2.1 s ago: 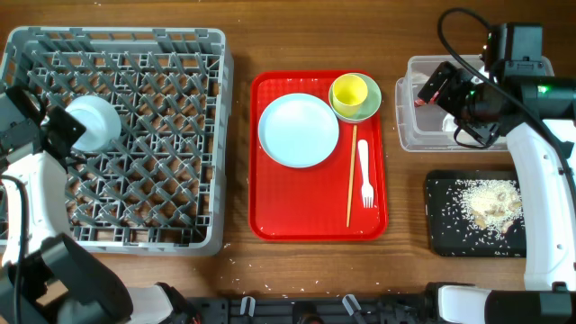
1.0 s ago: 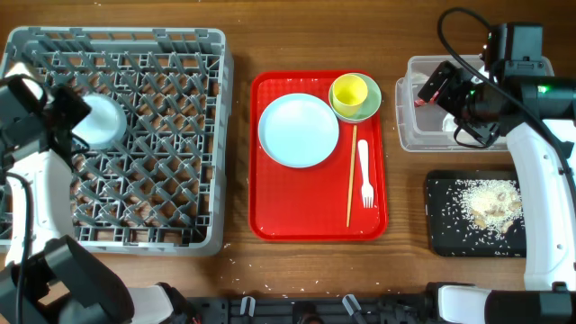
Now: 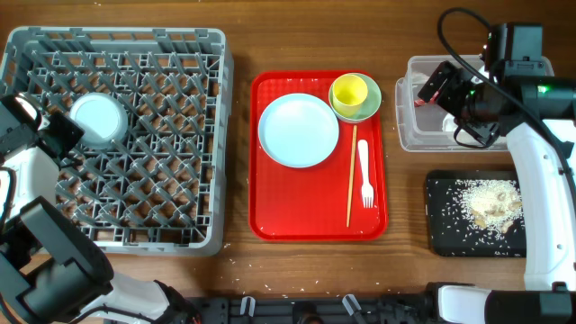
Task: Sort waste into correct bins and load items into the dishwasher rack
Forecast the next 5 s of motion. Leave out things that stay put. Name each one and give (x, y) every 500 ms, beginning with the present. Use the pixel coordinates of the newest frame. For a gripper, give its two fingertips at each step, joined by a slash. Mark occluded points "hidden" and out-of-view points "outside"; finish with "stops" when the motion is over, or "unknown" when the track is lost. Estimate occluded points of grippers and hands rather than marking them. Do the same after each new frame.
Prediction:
light blue bowl: (98, 121) (100, 120) (103, 118) (107, 117) (109, 116) (109, 116) (108, 116) (99, 119) stops
robot's left gripper: (68, 130)/(68, 130) (69, 108)/(69, 108) (68, 123)/(68, 122) (69, 116)/(79, 109) (146, 100)/(165, 91) (252, 115)/(252, 115) (243, 86)/(243, 86) (230, 82)/(237, 84) (242, 149)/(243, 149) (248, 165)/(254, 165) (329, 132)/(344, 140)

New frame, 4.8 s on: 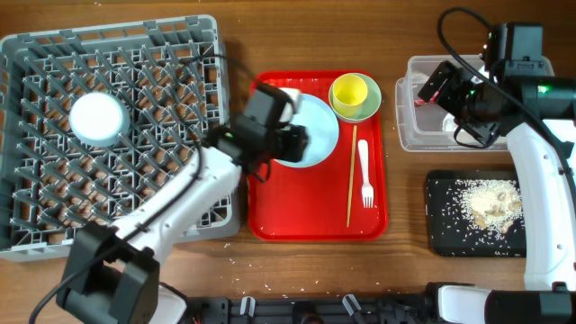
light blue plate: (298, 131) (298, 131) (299, 130) (234, 56) (207, 34) (211, 59) (210, 55) (210, 50) stops
yellow cup: (349, 94) (349, 94) (349, 88) (349, 88) (349, 88) (349, 88) (349, 88) (349, 88) hidden hidden (335, 80)
robot's left gripper: (293, 136)/(312, 140) (329, 139)/(339, 146) (330, 152)/(331, 152) (244, 65)/(244, 65) (200, 19)/(200, 18) (185, 49)/(195, 28) (228, 96)/(248, 82) (312, 123)/(351, 146) (352, 79)/(386, 101) (359, 97)/(367, 103) (357, 97)/(357, 97)

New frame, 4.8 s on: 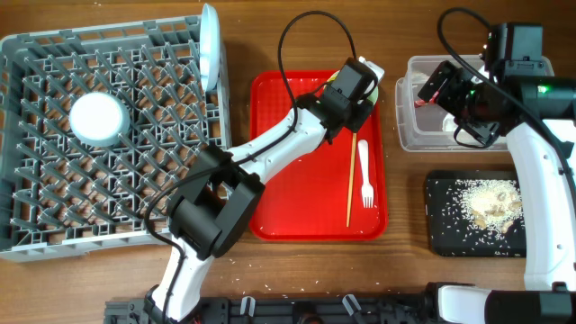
yellow cup: (349, 88) (313, 69) (194, 96) (149, 136) (143, 164) (144, 177) (145, 191) stops
robot's left gripper: (356, 100)/(356, 100) (354, 87)/(354, 87) (190, 86)/(190, 86) (113, 139)/(113, 138) (117, 151)/(117, 151) (114, 161)/(114, 160) (91, 188)/(91, 188) (122, 179)/(127, 168) (127, 195)/(136, 182) (126, 182)/(137, 168) (136, 192)/(144, 180)

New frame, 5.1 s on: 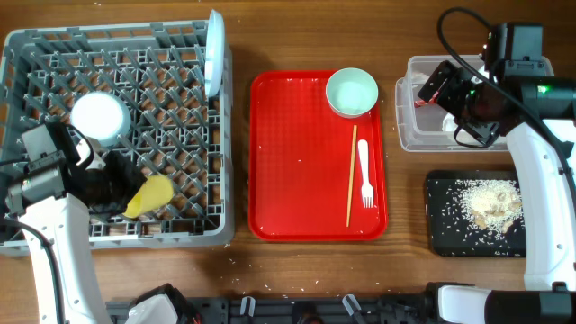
yellow cup: (147, 195) (143, 185) (138, 175) (127, 175) (137, 188) (140, 191) (132, 192) (121, 193) (114, 194) (97, 198) (92, 199)
robot's left gripper: (141, 183)/(143, 180) (153, 135)/(153, 135) (132, 143)/(132, 143) (110, 168)/(112, 158) (83, 194)/(88, 179) (132, 164)/(132, 164) (149, 177)/(149, 177) (121, 183)/(121, 183) (108, 185)/(108, 185) (83, 193)/(84, 192) (147, 162)/(153, 154)

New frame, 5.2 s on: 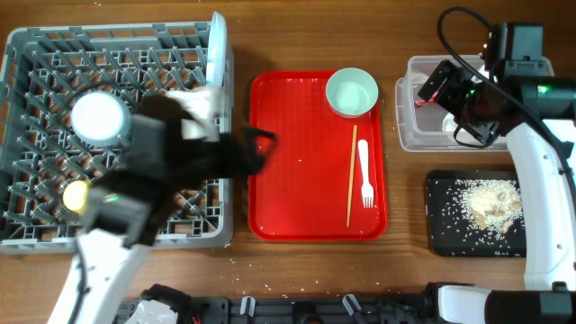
pale green bowl: (352, 93) (352, 93) (350, 95) (301, 96) (182, 104) (104, 133) (128, 138) (175, 81) (170, 18) (165, 35) (161, 37)
robot's left gripper: (230, 142)/(270, 137) (332, 75)/(356, 79) (362, 109)/(377, 123) (356, 118)/(356, 118) (176, 74)/(176, 74) (85, 108)/(85, 108) (138, 121)/(138, 121) (203, 64)/(203, 64) (171, 6)/(172, 6) (166, 28)/(167, 26) (179, 42)/(200, 43)

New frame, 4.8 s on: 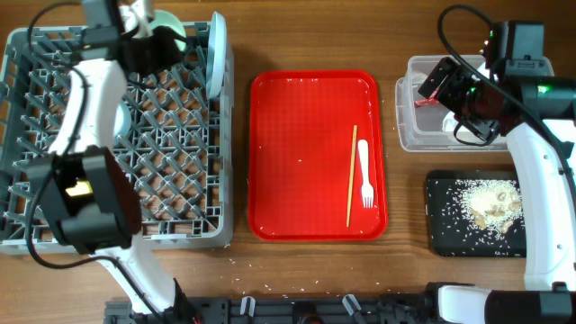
pale green bowl: (161, 36) (162, 38) (169, 39) (176, 40) (173, 43) (191, 44) (177, 61) (159, 78) (160, 78) (165, 86) (165, 86)
robot's left gripper: (178, 52)/(191, 45) (154, 49)/(176, 50) (173, 50)/(192, 52) (176, 46)/(202, 53) (187, 52)/(187, 52) (198, 31)/(198, 31) (173, 50)/(173, 50) (93, 89)/(94, 86) (158, 57)/(158, 57) (115, 58)/(123, 54) (75, 115)/(88, 104)

